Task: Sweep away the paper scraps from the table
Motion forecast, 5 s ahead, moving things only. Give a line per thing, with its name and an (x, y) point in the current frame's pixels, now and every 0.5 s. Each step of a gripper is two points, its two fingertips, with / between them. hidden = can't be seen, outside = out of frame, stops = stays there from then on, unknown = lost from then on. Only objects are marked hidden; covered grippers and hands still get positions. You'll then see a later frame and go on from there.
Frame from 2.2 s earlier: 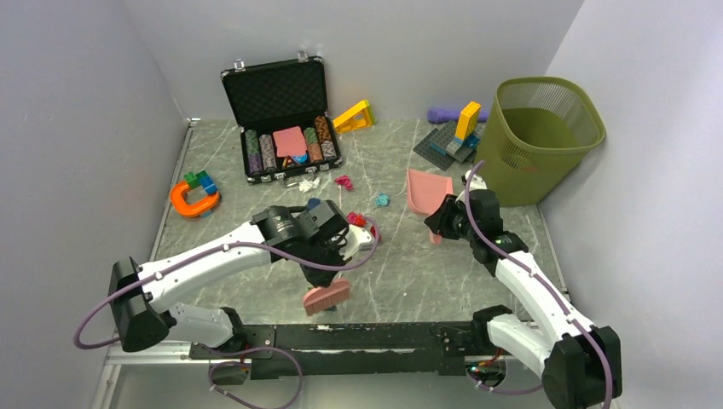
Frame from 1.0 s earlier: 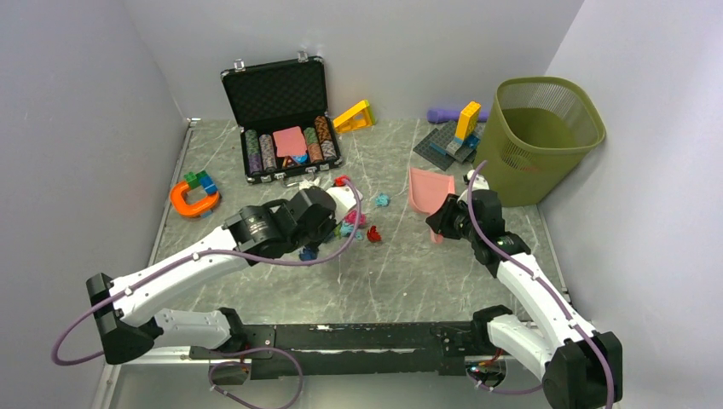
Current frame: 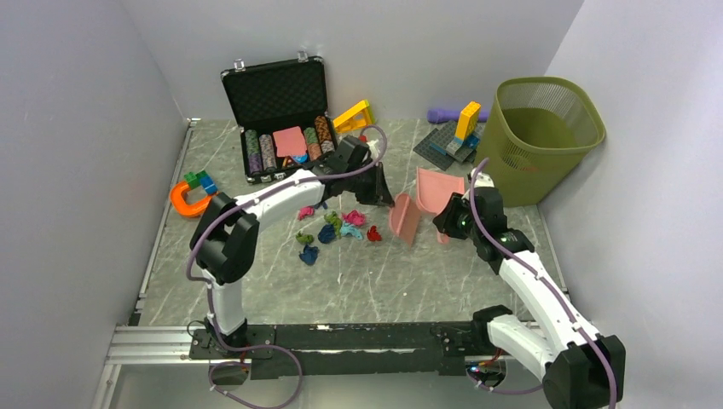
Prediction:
pink hand brush: (402, 216) (366, 204) (325, 193) (289, 187) (276, 201) (289, 214) (312, 215) (322, 222) (306, 207) (277, 213) (276, 224)
pink dustpan: (439, 198) (436, 204) (415, 217) (395, 237) (385, 267) (364, 278) (347, 253) (344, 246) (345, 241) (352, 198) (433, 128)
magenta paper scrap: (355, 218) (348, 218) (340, 218) (336, 218) (335, 218) (333, 218) (334, 221) hidden (349, 228) (362, 186) (447, 119)
magenta paper scrap: (306, 211) (306, 211) (306, 211) (306, 211) (306, 211) (311, 213) (326, 219) hidden (348, 226) (359, 187) (443, 120)
light blue paper scrap: hidden (357, 206) (332, 208) (322, 207) (322, 207) (324, 206) (331, 204) (338, 203) (337, 203) hidden (337, 203)
light blue paper scrap: (351, 230) (349, 230) (340, 231) (332, 232) (332, 232) (332, 232) hidden hidden hidden hidden hidden
dark blue paper scrap: (327, 234) (327, 234) (321, 238) (315, 243) (315, 243) (322, 245) (339, 250) (346, 256) (353, 256) (359, 214) (433, 140)
green paper scrap: (333, 220) (332, 220) (323, 223) (315, 225) (315, 225) (319, 227) (329, 233) (339, 245) (344, 248) (353, 203) (430, 129)
green paper scrap: (304, 238) (304, 238) (303, 239) (302, 240) (302, 240) (306, 240) (318, 241) (330, 253) (331, 252) (336, 209) (413, 125)
robot's left gripper: (392, 204)/(393, 204) (369, 190)/(371, 189) (327, 187)/(329, 186) (278, 171)/(280, 171) (283, 188)/(285, 189) (292, 200)/(294, 201) (318, 205)/(319, 206) (321, 208)/(322, 208) (298, 194)/(300, 194) (270, 206)/(272, 206) (271, 214)/(273, 214)
robot's right gripper: (437, 220)/(444, 221) (439, 222)/(447, 224) (426, 232)/(434, 233) (415, 253)/(423, 250) (404, 279)/(412, 275) (387, 295)/(393, 289) (364, 264)/(371, 259) (364, 261)/(370, 255) (368, 264)/(374, 258) (367, 225)/(374, 220) (428, 147)/(436, 148)

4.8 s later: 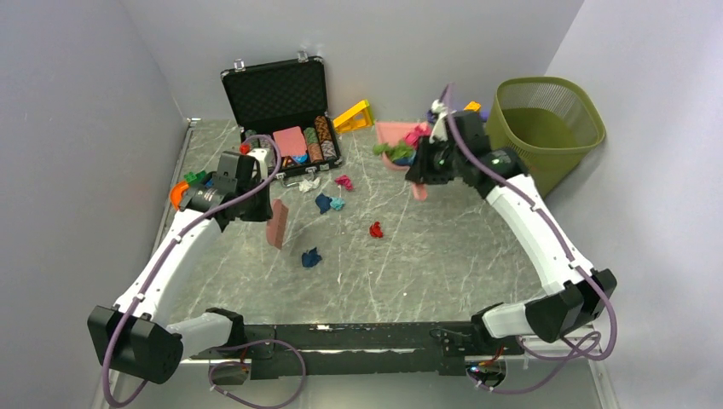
pink dustpan: (403, 150) (495, 82) (535, 90) (546, 87) (560, 89) (562, 81) (558, 84) (557, 78) (498, 53) (385, 170) (388, 177)
magenta paper scrap: (416, 137) (512, 83) hidden hidden hidden hidden hidden hidden hidden hidden hidden
magenta paper scrap: (412, 138) (509, 83) hidden hidden hidden hidden hidden hidden hidden hidden hidden
dark blue paper scrap: (403, 160) (494, 97) hidden hidden hidden hidden hidden hidden hidden hidden hidden
green paper scrap: (400, 150) (494, 85) (529, 100) (541, 97) (551, 98) (555, 90) (551, 91) (550, 85) (488, 69) (386, 185) hidden
green paper scrap: (382, 148) (478, 75) hidden hidden hidden hidden hidden hidden hidden hidden hidden
robot's right gripper: (408, 177)/(416, 177) (485, 112)/(491, 117) (521, 108)/(517, 115) (530, 104)/(524, 109) (540, 104)/(533, 108) (543, 94)/(537, 100) (535, 115)/(528, 122) (540, 93)/(535, 101) (507, 76)/(510, 83) (391, 192)/(400, 191) (391, 206)/(398, 203)

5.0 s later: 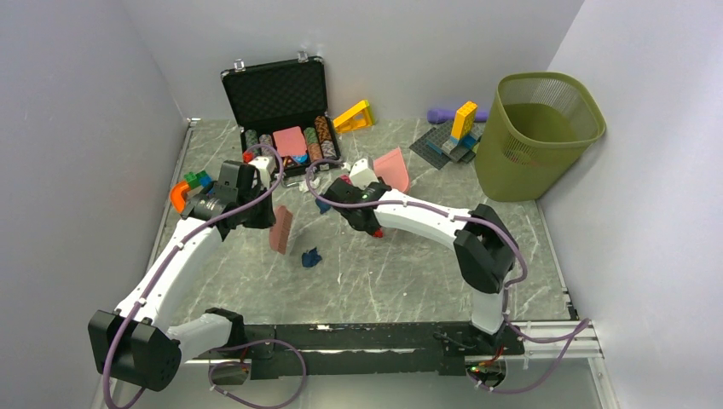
pink hand brush: (280, 228) (280, 228) (319, 227) (336, 226) (339, 212) (321, 196) (282, 235) (295, 258) (317, 223) (306, 188) (316, 176)
pink dustpan: (389, 176) (377, 191) (357, 201) (358, 201) (360, 203) (367, 210) (387, 212) (393, 213) stops
dark blue paper scrap: (311, 258) (311, 258) (311, 258) (311, 258) (311, 258) (311, 258) (311, 258) (314, 256) (345, 241) (355, 237) (355, 237)
green paper scrap: hidden hidden (350, 212) (350, 210) hidden hidden hidden hidden (404, 220) stops
robot's left gripper: (273, 220)/(275, 220) (274, 220)/(276, 220) (306, 218)/(307, 218) (320, 218)/(321, 217) (321, 200)/(322, 199) (309, 190)/(310, 190) (271, 220)/(273, 220) (284, 253)/(285, 252) (317, 218)/(318, 218) (302, 174)/(304, 174) (308, 162)/(309, 163)
robot's right gripper: (391, 206)/(398, 203) (381, 222)/(388, 218) (375, 221)/(383, 218) (374, 220)/(382, 217) (376, 221)/(384, 219) (381, 228)/(388, 225) (405, 237)/(413, 234) (408, 236)/(417, 234) stops

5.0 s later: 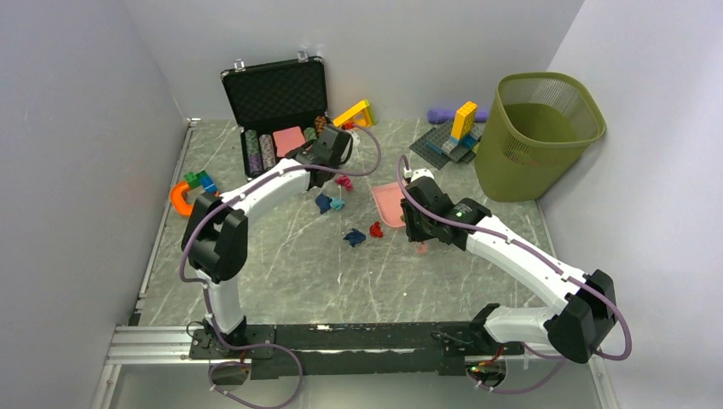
pink hand brush: (316, 176) (325, 197) (322, 187) (336, 187) (338, 207) (328, 219) (309, 200) (324, 200) (338, 192) (329, 168) (347, 157)
pink dustpan: (394, 208) (396, 207) (396, 207) (397, 207) (402, 212) (403, 232) (395, 260) (389, 281) (382, 275) (381, 271) (380, 266)
white paper scrap: hidden hidden (321, 208) (321, 208) (321, 215) (323, 239) stops
magenta paper scrap: (343, 182) hidden (351, 190) (351, 190) hidden (357, 218) (345, 213) stops
light blue paper scrap: (337, 203) (337, 204) (342, 209) (343, 211) (344, 215) (348, 228) stops
dark blue paper scrap: (323, 202) (326, 208) (332, 215) (333, 217) (335, 222) (338, 237) stops
green paper scrap: (403, 218) (404, 217) (404, 217) (406, 217) (409, 222) (411, 241) (405, 266) (398, 284) (392, 277) (390, 273) (389, 270)
robot's left gripper: (308, 162)/(309, 163) (332, 194)/(333, 196) (325, 186)/(326, 188) (332, 175)/(333, 176) (347, 206)/(347, 208) (336, 213)/(337, 214) (313, 191)/(315, 193) (328, 191)/(329, 192) (343, 182)/(344, 183) (328, 160)/(329, 161) (343, 150)/(345, 150)
robot's right gripper: (410, 231)/(419, 229) (411, 231)/(420, 229) (410, 230)/(419, 228) (413, 231)/(421, 229) (415, 234)/(424, 232) (419, 254)/(427, 252) (414, 278)/(422, 275) (408, 299)/(416, 295) (400, 289)/(408, 285) stops

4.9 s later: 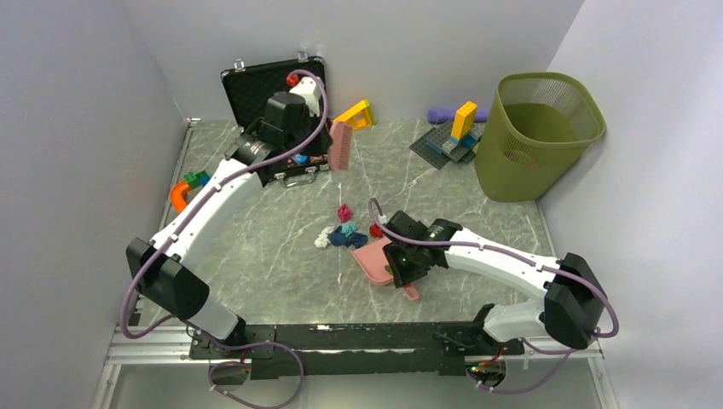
pink hand brush: (338, 146) (375, 190) (361, 215) (327, 205) (312, 185) (327, 183) (347, 195) (354, 207) (349, 198) (314, 198) (307, 210)
pink dustpan: (380, 264) (381, 272) (382, 279) (383, 281) (383, 284) (380, 281) (376, 267) (373, 257) (372, 258) (370, 272) (361, 276)
red paper scrap: (376, 229) (376, 229) hidden (365, 233) (365, 233) (365, 233) (365, 233) (365, 235) (368, 240) (364, 251) (356, 253)
magenta paper scrap: (345, 212) (345, 212) hidden (345, 212) (345, 212) (345, 212) (346, 217) (351, 231) (355, 241) (353, 245) (349, 247)
light blue paper scrap: (348, 228) (348, 228) (339, 231) (333, 233) (333, 233) (333, 233) (333, 233) (335, 236) stops
dark blue paper scrap: (356, 240) (356, 240) (345, 243) (338, 245) (338, 245) (338, 245) (338, 245) (337, 248) (337, 253) (332, 261) (331, 262)
green paper scrap: (389, 268) (391, 277) (393, 284) (393, 287) (394, 288) hidden hidden hidden hidden hidden hidden
robot's left gripper: (331, 141)/(333, 141) (377, 176)/(378, 175) (344, 219)/(345, 219) (322, 197)/(324, 197) (302, 173)/(304, 173) (326, 172)/(327, 173) (349, 188)/(350, 190) (358, 205)/(359, 206) (351, 187)/(352, 188) (311, 180)/(312, 180) (303, 202)/(305, 202)
robot's right gripper: (398, 284)/(406, 280) (399, 290)/(406, 287) (400, 301)/(408, 298) (400, 304)/(407, 301) (400, 304)/(408, 301) (397, 296)/(405, 292) (399, 281)/(406, 277) (394, 271)/(400, 267) (392, 273)/(399, 269) (392, 285)/(398, 280) (387, 292)/(393, 286)

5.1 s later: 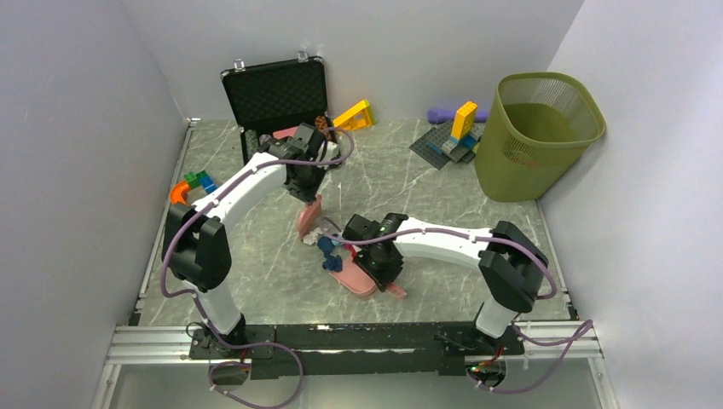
pink hand brush: (310, 214) (333, 219) (332, 218) (321, 217) (295, 212) (291, 216) (302, 232) (305, 236) stops
pink dustpan: (358, 276) (352, 265) (359, 257) (365, 244) (371, 221) (399, 175) (451, 116) (513, 93) (554, 78) (565, 76) (555, 78)
white paper scrap: (313, 237) hidden (347, 229) (348, 225) (358, 199) (392, 149) (452, 88) (533, 87) hidden hidden hidden
dark blue paper scrap: (327, 245) (340, 249) (350, 246) (357, 234) (366, 210) (395, 164) (451, 103) (524, 96) hidden hidden hidden
dark blue paper scrap: (332, 262) (339, 265) (356, 262) (365, 252) (373, 228) (398, 181) (446, 119) (518, 105) hidden hidden hidden
robot's left gripper: (310, 203)/(312, 203) (337, 212)/(338, 212) (331, 213)/(333, 213) (313, 206)/(315, 207) (280, 193)/(281, 194) (281, 211)/(282, 211) (293, 223)/(294, 223) stops
robot's right gripper: (383, 288)/(389, 282) (373, 277)/(379, 271) (377, 274)/(383, 268) (382, 265)/(389, 260) (388, 253)/(395, 249) (412, 202)/(421, 202) (450, 144)/(459, 147) (499, 107)/(502, 115) (537, 95)/(532, 102) (538, 107)/(531, 111) (507, 90)/(503, 95)

